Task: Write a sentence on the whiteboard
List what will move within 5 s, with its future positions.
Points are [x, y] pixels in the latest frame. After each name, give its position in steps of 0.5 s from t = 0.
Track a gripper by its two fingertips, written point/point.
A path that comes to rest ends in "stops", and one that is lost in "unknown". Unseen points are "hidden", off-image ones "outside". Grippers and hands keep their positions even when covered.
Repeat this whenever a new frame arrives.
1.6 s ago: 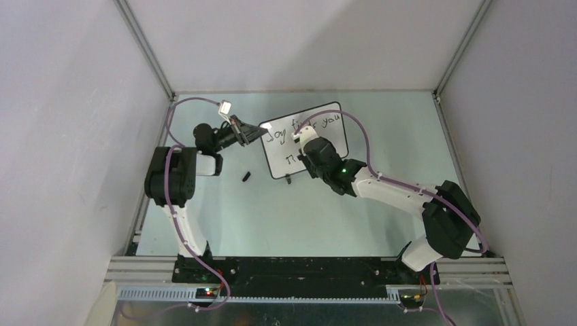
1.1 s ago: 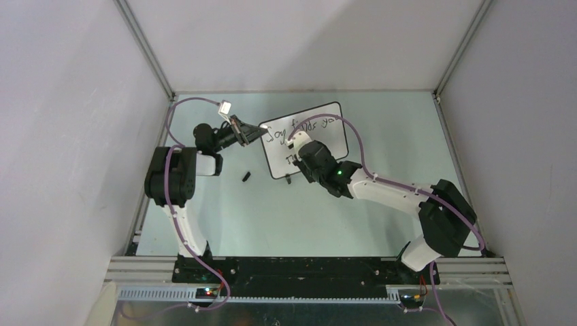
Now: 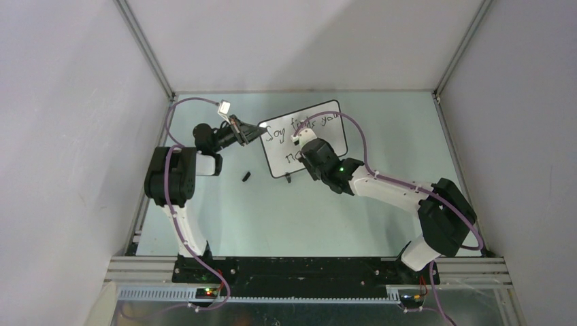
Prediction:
white marker pen: [303, 161] [301, 160] [299, 158] [306, 151] [309, 150] [308, 151] [307, 151] [307, 153] [307, 155] [309, 153] [310, 150]
robot's right gripper: [314, 164]/[315, 164] [313, 160]/[313, 160] [309, 159]/[309, 159] [314, 152]/[314, 152] [317, 153]/[318, 152] [317, 155]/[317, 155] [317, 156]/[318, 156] [318, 156]/[318, 155] [319, 159]/[320, 159] [320, 159]/[321, 158] [321, 155]/[322, 155]

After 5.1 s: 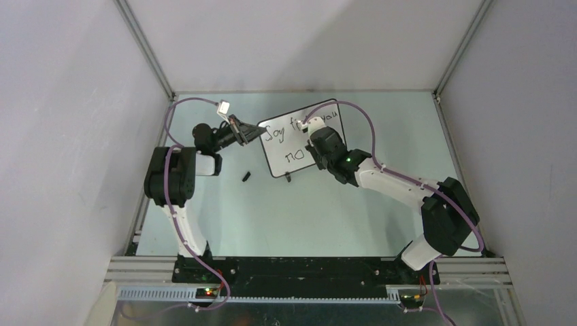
white marker pen: [310, 149] [310, 147] [312, 147] [315, 148] [317, 146] [319, 144] [326, 144] [332, 145] [339, 146] stops
robot's left gripper: [265, 129]/[265, 129] [265, 129]/[265, 129] [265, 129]/[265, 129] [265, 129]/[265, 129] [265, 129]/[265, 129] [265, 129]/[265, 129] [265, 128]/[265, 128] [260, 132]/[265, 135] [244, 134]/[255, 134] [236, 159]/[256, 159] [236, 176]/[249, 178]
robot's right gripper: [321, 154]/[321, 153] [321, 151]/[321, 151] [323, 156]/[324, 156] [325, 157]/[326, 157] [327, 153]/[327, 152] [326, 149]/[327, 149] [334, 143]/[335, 142] [336, 149]/[336, 149] [340, 148]/[341, 148] stops

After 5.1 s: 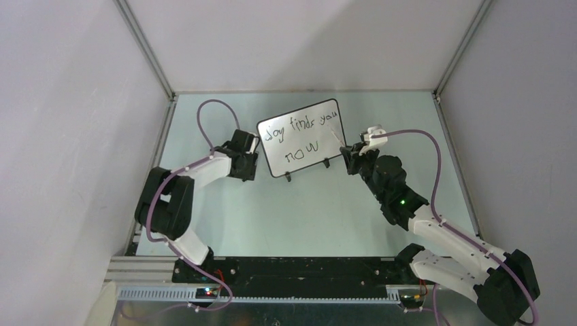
white marker pen: [342, 145] [342, 145] [341, 145] [332, 151] [314, 164] [298, 174] [289, 172] [280, 169] [275, 166] [273, 164] [271, 162]
black marker cap: [246, 176] [247, 177] [245, 181] [245, 176] [249, 160] [252, 146] stops
robot's left gripper: [237, 175]/[250, 177] [246, 173]/[254, 175] [249, 176]/[249, 176] [240, 166]/[240, 166] [244, 139]/[244, 139] stops
robot's right gripper: [344, 146]/[344, 146] [343, 147]/[344, 147] [343, 147]/[343, 147] [342, 148]/[343, 148] [332, 164]/[332, 164] [307, 183]/[308, 183] [297, 183]/[297, 182] [290, 175]/[290, 174] [285, 172]/[285, 171] [284, 171]/[284, 170] [282, 167]/[282, 167]

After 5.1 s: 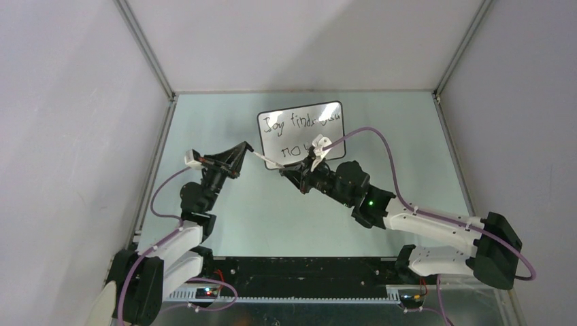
white marker pen: [270, 161] [268, 161] [263, 159] [259, 157] [264, 157] [290, 165] [313, 181] [312, 190] [311, 200] stops
black marker cap: [249, 147] [248, 147] [245, 147] [243, 145] [248, 145] [274, 157] [297, 177] [296, 187] [295, 197] stops
robot's left gripper: [244, 143]/[244, 143] [245, 145]/[245, 145] [243, 144]/[243, 144] [240, 143]/[240, 143] [247, 143]/[247, 143] [260, 154]/[250, 141] [238, 151]/[242, 139] [227, 162]/[241, 151] [201, 150]/[223, 144] [191, 161]/[216, 156] [185, 160]/[209, 155]
robot's right gripper: [282, 167]/[282, 167] [280, 166]/[281, 166] [275, 165]/[275, 164] [263, 161]/[264, 161] [269, 159]/[269, 159] [292, 154]/[292, 153] [319, 186]/[319, 186] [315, 188]/[330, 189] [349, 153]/[371, 152] [380, 158]/[402, 161] [378, 163]/[401, 165]

